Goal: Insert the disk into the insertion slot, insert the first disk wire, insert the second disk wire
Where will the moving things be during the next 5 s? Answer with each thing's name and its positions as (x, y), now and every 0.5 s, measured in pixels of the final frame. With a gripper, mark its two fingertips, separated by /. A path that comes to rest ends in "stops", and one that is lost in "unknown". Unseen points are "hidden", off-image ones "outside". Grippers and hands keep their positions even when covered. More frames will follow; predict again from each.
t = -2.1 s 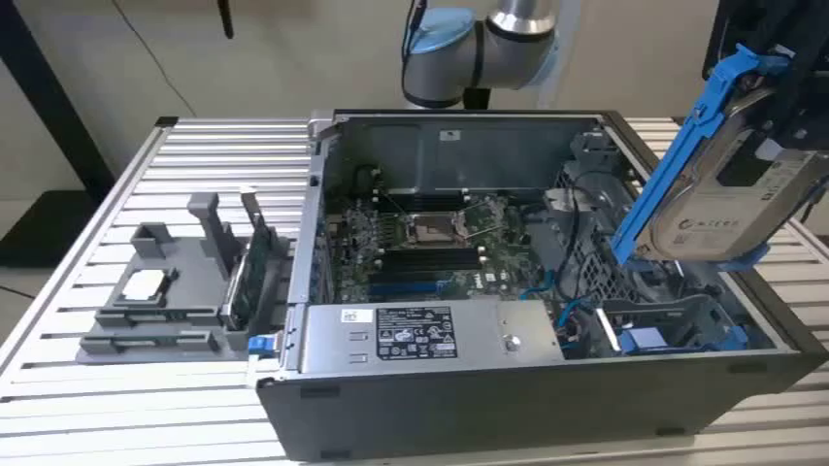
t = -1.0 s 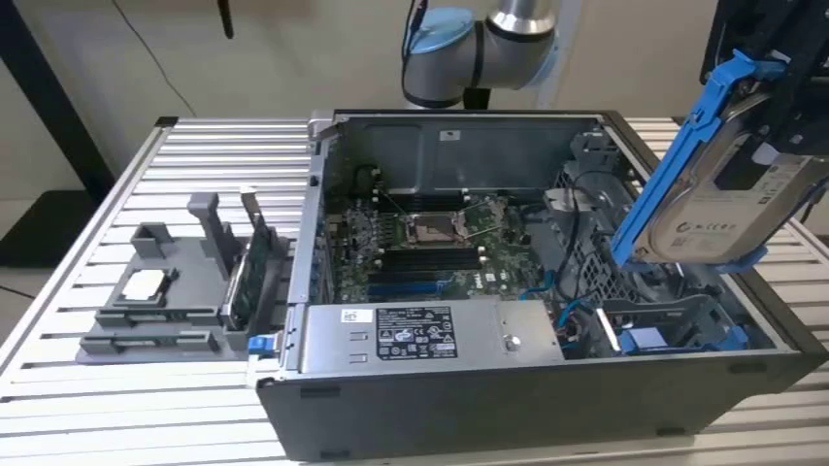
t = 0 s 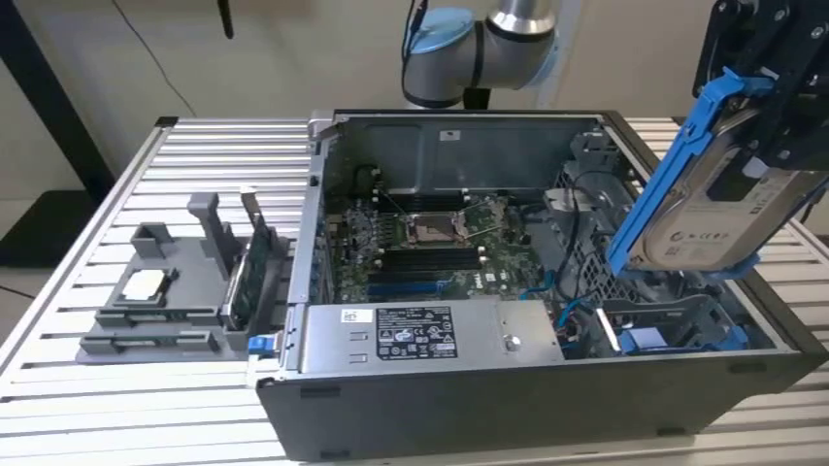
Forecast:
hard disk in blue caddy: (728, 185) (726, 188) (724, 190) (722, 193) (719, 196) (718, 199) (716, 202) (715, 203) (714, 204) (712, 207) (710, 212)
gripper: (701, 173)/(721, 194) (698, 178)/(718, 199) (698, 179)/(717, 200) (697, 180)/(716, 201) (695, 183)/(714, 204) (693, 186)/(712, 207) (691, 189)/(710, 210) (690, 191)/(708, 212) (689, 192)/(708, 213) (688, 194)/(706, 215) (686, 197)/(704, 218)

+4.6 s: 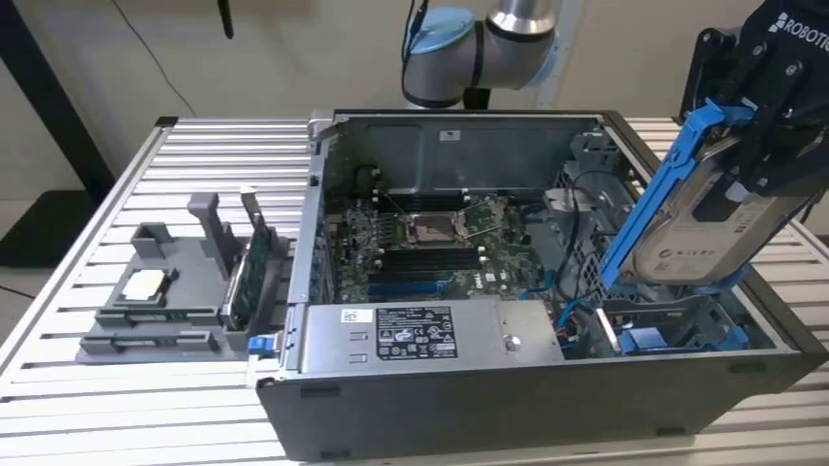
hard disk in blue caddy: (712, 207) (710, 213) (709, 218) (710, 224) (712, 225) (714, 227) (716, 228) stops
gripper: (688, 194)/(706, 215) (685, 198)/(704, 219) (683, 205)/(701, 226) (686, 209)/(704, 230) (690, 211)/(709, 232) stops

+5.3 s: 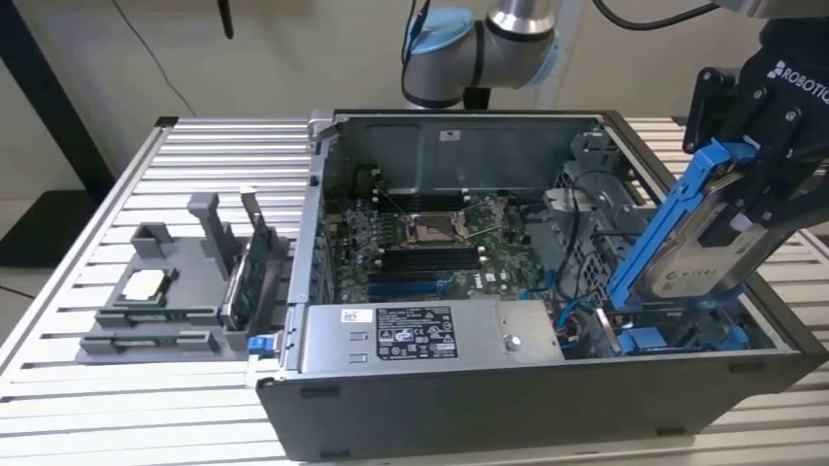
hard disk in blue caddy: (718, 234) (713, 244) (708, 251) (703, 258) (700, 262) (697, 267) (694, 272) (692, 277) (688, 283) (685, 288) (681, 293)
gripper: (692, 219)/(711, 240) (692, 226)/(711, 248) (690, 234)/(708, 255) (687, 240)/(705, 261) (685, 244)/(703, 266) (682, 249)/(700, 270) (677, 255)/(694, 277) (672, 263)/(688, 283) (667, 270)/(683, 291) (663, 276)/(678, 297) (659, 282)/(674, 303)

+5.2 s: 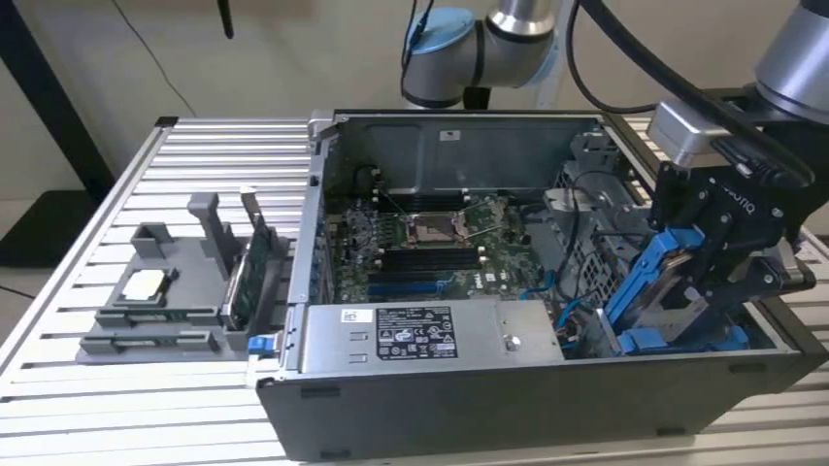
hard disk in blue caddy: (680, 295) (665, 318) (656, 331) stops
gripper: (658, 283)/(673, 304) (657, 281)/(674, 305) (660, 273)/(681, 301) (666, 265)/(687, 293) (670, 258)/(692, 287) (671, 257)/(693, 285) (671, 256)/(694, 284) (670, 255)/(692, 283) (667, 250)/(688, 277) (666, 243)/(687, 270) (658, 234)/(678, 260)

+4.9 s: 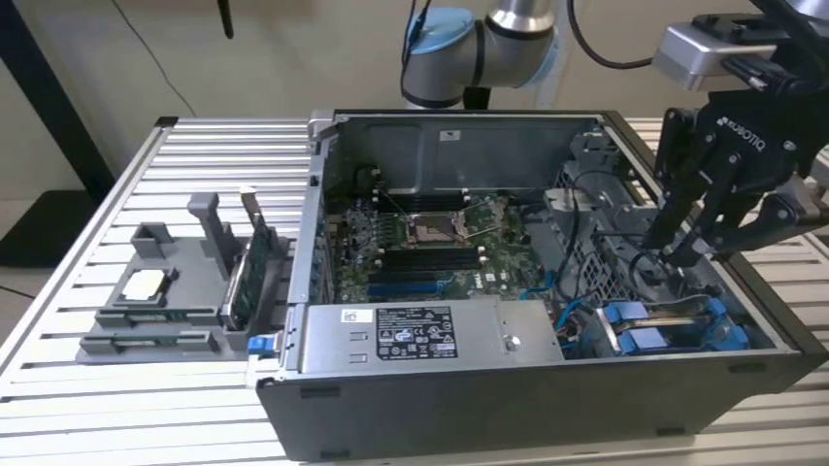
gripper: (660, 236)/(680, 262) (653, 229)/(673, 254) (653, 229)/(673, 254) (651, 228)/(670, 253) (649, 229)/(668, 254) (652, 228)/(671, 253) (649, 227)/(667, 253) (648, 230)/(660, 248) (649, 232)/(657, 245) stops

